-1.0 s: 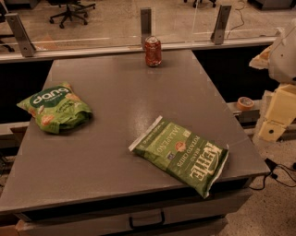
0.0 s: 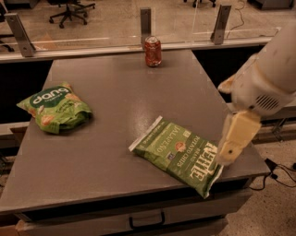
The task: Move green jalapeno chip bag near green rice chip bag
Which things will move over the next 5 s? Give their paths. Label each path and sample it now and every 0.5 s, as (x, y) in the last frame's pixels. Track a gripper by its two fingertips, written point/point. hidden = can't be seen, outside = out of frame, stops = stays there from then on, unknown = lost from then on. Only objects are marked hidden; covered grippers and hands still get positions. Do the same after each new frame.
green Kettle jalapeno chip bag: (180, 154) (180, 154) (180, 154) (182, 151) (188, 143) (193, 135) (185, 134) (151, 118) (129, 101) (123, 100) (123, 100)
robot gripper with yellow fingers: (221, 162)/(219, 88) (201, 176)/(204, 108) (190, 174)/(195, 125) (186, 162)/(192, 133) (191, 144)/(195, 125) (196, 126)/(199, 118) (188, 121)/(190, 117) (157, 109)/(159, 105) (134, 94)/(136, 91) (126, 91)/(129, 89) (126, 91)/(129, 88)

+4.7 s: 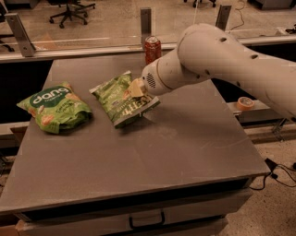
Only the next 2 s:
robot gripper with yellow fingers: (127, 91)/(129, 88) (125, 91)/(128, 88) (117, 94)/(131, 85) (114, 94)/(140, 78) (131, 82)/(156, 65)

